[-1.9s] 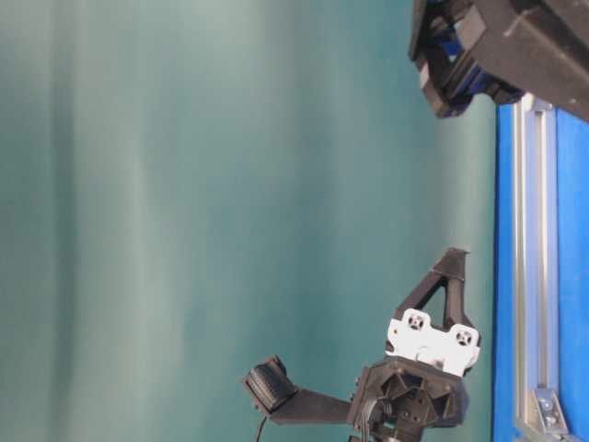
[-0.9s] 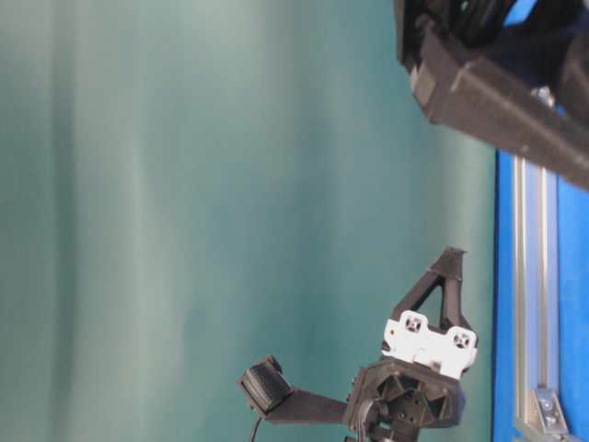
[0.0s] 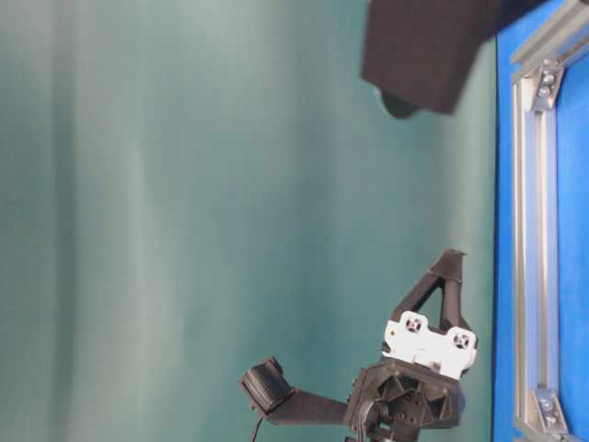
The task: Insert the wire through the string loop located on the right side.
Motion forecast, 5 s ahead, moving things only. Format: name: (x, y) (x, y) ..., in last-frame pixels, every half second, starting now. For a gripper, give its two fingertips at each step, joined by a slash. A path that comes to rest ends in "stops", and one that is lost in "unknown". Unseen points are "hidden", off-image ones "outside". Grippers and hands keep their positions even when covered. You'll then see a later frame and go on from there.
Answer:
left gripper: (456, 250)/(456, 250) (460, 254)/(460, 254) (459, 255)/(459, 255) (458, 256)/(458, 256) (458, 256)/(458, 256) (458, 256)/(458, 256) (459, 255)/(459, 255) (463, 257)/(463, 257) stops

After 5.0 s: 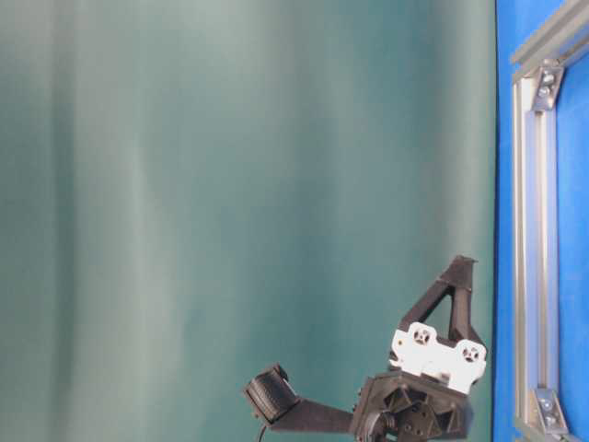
left gripper: (467, 258)/(467, 258) (469, 257)/(469, 257) (469, 257)/(469, 257) (469, 257)/(469, 257) (469, 257)/(469, 257) (469, 257)/(469, 257) (469, 257)/(469, 257) (469, 256)/(469, 256) (479, 250)/(479, 250) (528, 244)/(528, 244) (551, 233)/(551, 233)

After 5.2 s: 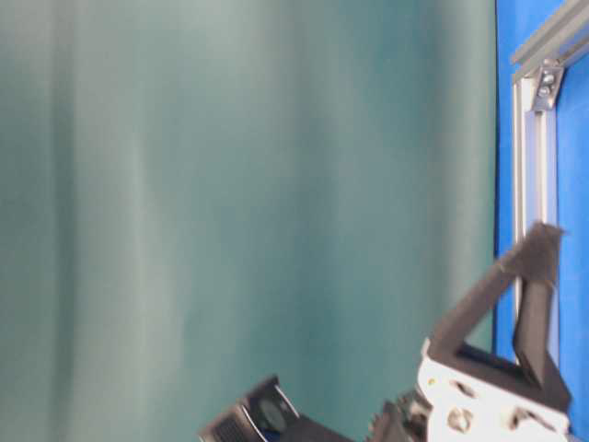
left gripper: (549, 227)/(549, 227) (550, 66)/(550, 66) (560, 33)/(560, 33) (585, 15)/(580, 6) outside outside outside outside outside outside outside

